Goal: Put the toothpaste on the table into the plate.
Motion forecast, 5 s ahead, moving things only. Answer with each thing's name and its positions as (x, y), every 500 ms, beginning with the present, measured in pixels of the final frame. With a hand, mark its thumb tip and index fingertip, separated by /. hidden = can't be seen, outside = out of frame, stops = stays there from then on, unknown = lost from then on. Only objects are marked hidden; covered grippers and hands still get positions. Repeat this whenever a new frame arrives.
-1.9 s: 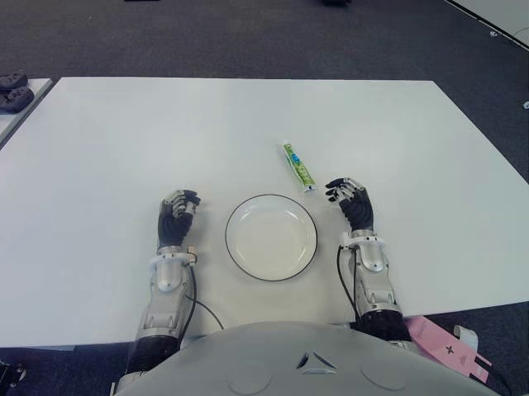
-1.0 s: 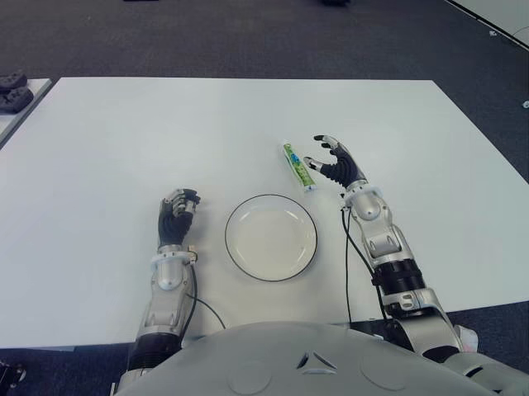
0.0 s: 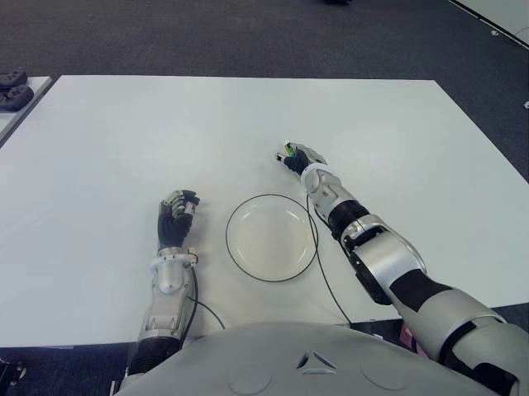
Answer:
green toothpaste tube: (298, 166) (302, 166) (306, 167) (315, 168) (323, 169) (327, 172) (331, 175) (335, 179) (337, 179) (340, 178) (345, 184)
left robot hand: (191, 203)/(198, 201) (190, 204)/(197, 203) (189, 206)/(196, 205) (189, 207)/(195, 206) (187, 207)/(194, 206) (186, 207)/(193, 206) (184, 208)/(192, 207) (184, 208)/(192, 207) (183, 208)/(191, 207) stops
right robot hand: (277, 155)/(287, 145) (280, 157)/(291, 145) (283, 159)/(296, 144) (292, 160)/(306, 145) (297, 163)/(313, 148) (300, 169)/(317, 151) (304, 173)/(320, 154) (307, 176)/(324, 157) (313, 174)/(329, 156) (319, 172)/(335, 156) (333, 169)/(343, 154)

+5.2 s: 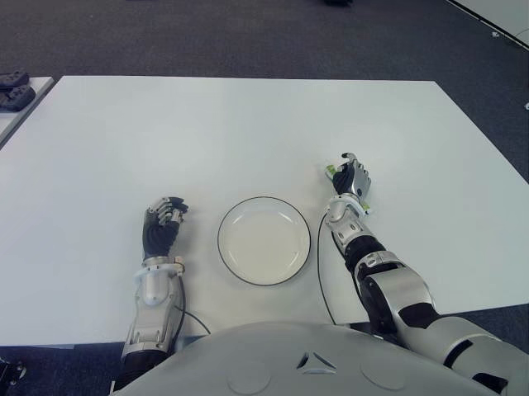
green toothpaste tube: (346, 187) (341, 192) (337, 196) (337, 196) (337, 196) (337, 196) (337, 196) (337, 196) (337, 196) (336, 190) (334, 181)
right robot hand: (338, 168)/(343, 155) (332, 160)/(350, 150) (327, 155)/(351, 148) (321, 157)/(344, 149) (316, 159)/(336, 149) (322, 167)/(336, 152) (327, 177)/(335, 159) (331, 192)/(338, 174) (336, 208)/(343, 189) (336, 210)/(344, 190) (333, 202)/(344, 181)

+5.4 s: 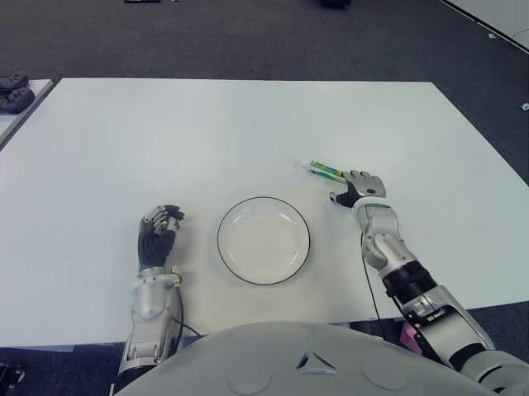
green toothpaste tube: (333, 173) (333, 172) (332, 170) (331, 168) (331, 167) (330, 165) (327, 160) stops
right robot hand: (331, 196)/(344, 174) (329, 193)/(342, 171) (328, 189)/(340, 167) (326, 186)/(338, 164) (325, 184)/(335, 163) (323, 180)/(332, 161) (319, 175)/(327, 156) (318, 173)/(325, 154) (317, 172)/(324, 153) (312, 171)/(318, 148) (310, 163)/(316, 141)

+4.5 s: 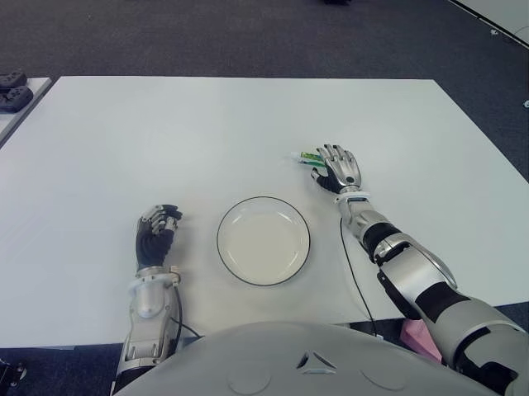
right robot hand: (312, 171)/(318, 148) (310, 163)/(316, 141) (308, 156)/(314, 133) (308, 159)/(313, 138) (308, 164)/(313, 146) (308, 169)/(312, 154) (309, 169)/(312, 154) (312, 171)/(314, 155) (315, 174)/(314, 156) stops

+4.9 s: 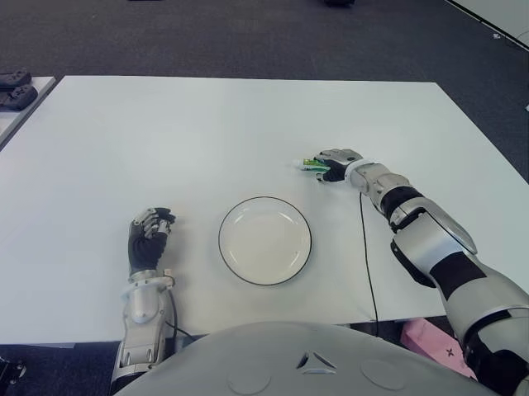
green toothpaste tube: (329, 166) (330, 167) (333, 164) (334, 163) (334, 163) (333, 163) (317, 150) (300, 173) (284, 196) (274, 230) (278, 236)
right robot hand: (318, 177)/(315, 158) (318, 173)/(312, 158) (320, 167)/(314, 155) (321, 165)/(318, 153) (321, 165)/(317, 153) (320, 164)/(317, 152) (303, 153)/(299, 138) (288, 179)/(280, 164) (274, 204)/(261, 191) (265, 240)/(247, 231) (271, 248)/(253, 243)

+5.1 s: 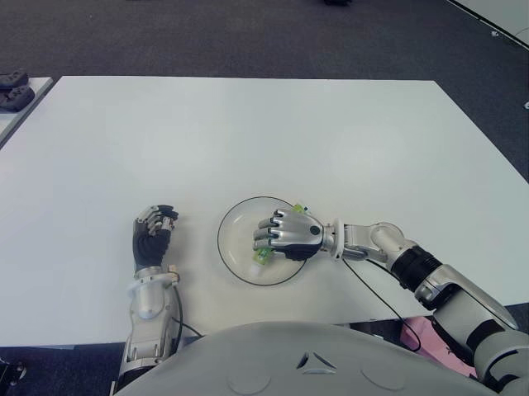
green toothpaste tube: (279, 238) (279, 236) (279, 234) (280, 235) (269, 232) (263, 228) stops
right robot hand: (272, 249)/(254, 246) (273, 253)/(250, 237) (274, 256)/(246, 228) (281, 247)/(247, 208) (282, 217)/(267, 160) (297, 174)/(299, 131) (335, 162)/(331, 141) (336, 174)/(325, 160) (335, 181)/(323, 168) (331, 188)/(320, 178) (328, 193)/(318, 185)

